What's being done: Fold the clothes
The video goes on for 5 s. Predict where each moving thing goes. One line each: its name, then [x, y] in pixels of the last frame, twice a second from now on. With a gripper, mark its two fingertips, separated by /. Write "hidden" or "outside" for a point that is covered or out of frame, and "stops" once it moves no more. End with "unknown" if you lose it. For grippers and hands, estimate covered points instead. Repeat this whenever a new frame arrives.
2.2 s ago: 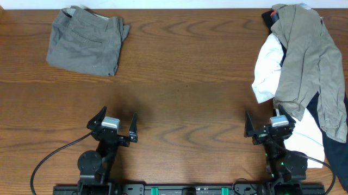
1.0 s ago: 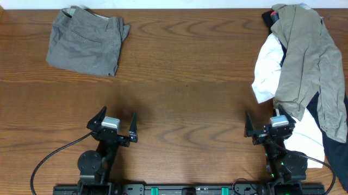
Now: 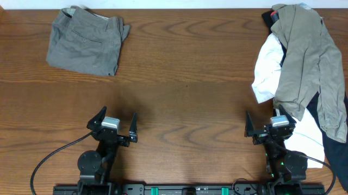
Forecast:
khaki green shorts: [309, 68] [309, 68] [309, 68] [309, 68] [309, 68] [309, 68] [309, 68] [309, 68] [309, 68] [279, 71] [237, 77]
robot's left gripper: [107, 107]/[135, 113] [107, 107]/[136, 113] [109, 104]/[137, 111] [107, 79]/[136, 87] [109, 66]/[137, 70] [115, 64]/[142, 67] [122, 63]/[147, 66] [132, 61]/[156, 66] [132, 59]/[156, 64] [133, 55]/[156, 60] [124, 54]/[147, 58]
robot's right gripper: [247, 111]/[278, 105] [247, 111]/[278, 105] [251, 106]/[284, 100] [252, 78]/[286, 69] [239, 47]/[267, 38] [242, 24]/[270, 18] [281, 33]/[303, 36] [282, 42]/[298, 44] [295, 45]/[295, 45] [284, 27]/[284, 27] [191, 57]/[191, 57]

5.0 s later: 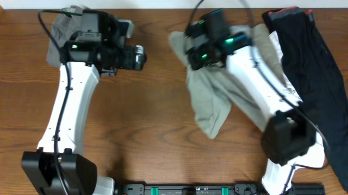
khaki green shorts: [234, 77] [228, 80] [228, 80] [228, 80] [228, 80] [228, 80] [217, 74] [208, 69] [208, 69] [208, 69] [212, 67]
robot's left gripper: [122, 54]/[145, 57] [113, 56]/[137, 57] [136, 60]/[158, 64] [159, 65]/[179, 71] [169, 53]/[188, 63] [163, 50]/[180, 58] [143, 35]/[163, 41] [130, 39]/[153, 48] [130, 76]/[155, 82] [112, 79]/[137, 78] [115, 86]/[140, 85]
robot's right gripper: [187, 60]/[188, 60] [173, 84]/[176, 82] [212, 62]/[228, 58] [251, 58]/[266, 60] [248, 63]/[262, 65] [239, 62]/[253, 63] [230, 61]/[244, 61] [230, 59]/[245, 59] [215, 74]/[229, 73] [183, 112]/[197, 108] [187, 95]/[187, 95]

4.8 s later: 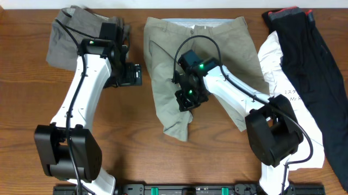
khaki green shorts: [208, 69] [220, 63] [227, 58] [224, 60] [218, 64] [213, 67] [205, 73] stops
robot's left gripper: [113, 83]/[138, 82] [135, 81]/[158, 84] [189, 83]/[206, 97] [200, 77]/[219, 85] [216, 69]/[217, 69] [180, 98]/[180, 98] [154, 122]/[172, 125] [143, 108]/[162, 109] [132, 107]/[149, 103] [129, 109]/[146, 106] [136, 111]/[154, 109]
robot's right gripper: [181, 109]/[181, 109] [218, 68]/[218, 68] [231, 61]/[231, 61] [230, 61]/[231, 61] [230, 62]/[232, 62] [230, 71]/[231, 71] [223, 73]/[230, 74] [214, 78]/[220, 77] [185, 103]/[193, 99] [191, 104]/[200, 100] [207, 98]/[215, 96]

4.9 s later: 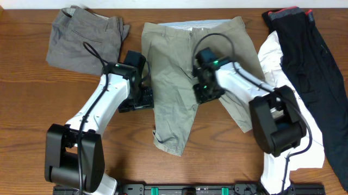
robot's left gripper: [132, 109]/[151, 107] [150, 119]/[162, 117] [182, 115]/[189, 114] [164, 118]/[173, 117] [151, 115]/[162, 114] [162, 124]/[171, 122] [162, 134]/[170, 132] [165, 129]/[166, 129] [133, 130]/[134, 130] [127, 131]/[144, 127] [126, 117]/[143, 113]
robot's right gripper: [200, 101]/[208, 98] [215, 95]/[222, 95] [215, 95]/[222, 95] [214, 95]/[222, 95] [214, 95]/[222, 95] [214, 95]/[222, 95] [214, 95]/[222, 95] [214, 95]/[222, 95] [214, 95]/[222, 94] [214, 95]/[222, 94] [196, 116]/[206, 115]

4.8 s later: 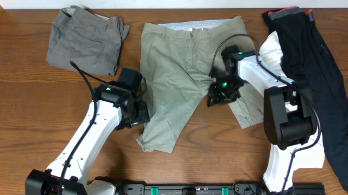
robot's left gripper: [128, 121]/[145, 117] [121, 116]/[138, 111] [121, 116]/[138, 111] [120, 116]/[137, 111] [120, 115]/[137, 110] [120, 115]/[137, 110] [120, 115]/[137, 110] [117, 111]/[134, 107] [115, 109]/[132, 105] stops
robot's right gripper: [207, 107]/[216, 106] [176, 131]/[189, 126] [167, 146]/[179, 136] [175, 140]/[175, 140] [175, 136]/[175, 136] [184, 139]/[184, 139] [207, 114]/[207, 114] [185, 106]/[185, 106] [184, 126]/[184, 126] [186, 121]/[186, 121] [211, 114]/[211, 114]

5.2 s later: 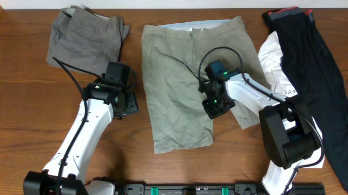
khaki green shorts: [204, 79] [204, 79] [204, 79] [203, 81] [191, 97] [188, 101] [188, 101] [188, 101] [191, 90] [192, 86] [192, 86]
robot's left gripper: [114, 109]/[132, 105] [126, 75]/[143, 76] [150, 61]/[155, 63] [150, 80]/[151, 80] [129, 127]/[138, 125] [121, 122]/[132, 120] [106, 86]/[121, 84] [108, 87]/[122, 85] [111, 88]/[125, 86] [114, 72]/[128, 72] [109, 75]/[121, 75]
robot's right gripper: [212, 116]/[212, 116] [200, 88]/[216, 81] [219, 79]/[222, 78] [218, 79]/[222, 78] [216, 74]/[222, 73] [215, 84]/[219, 83] [218, 82]/[218, 82] [216, 63]/[216, 63] [206, 37]/[208, 37] [199, 45]/[220, 41] [203, 41]/[226, 36]

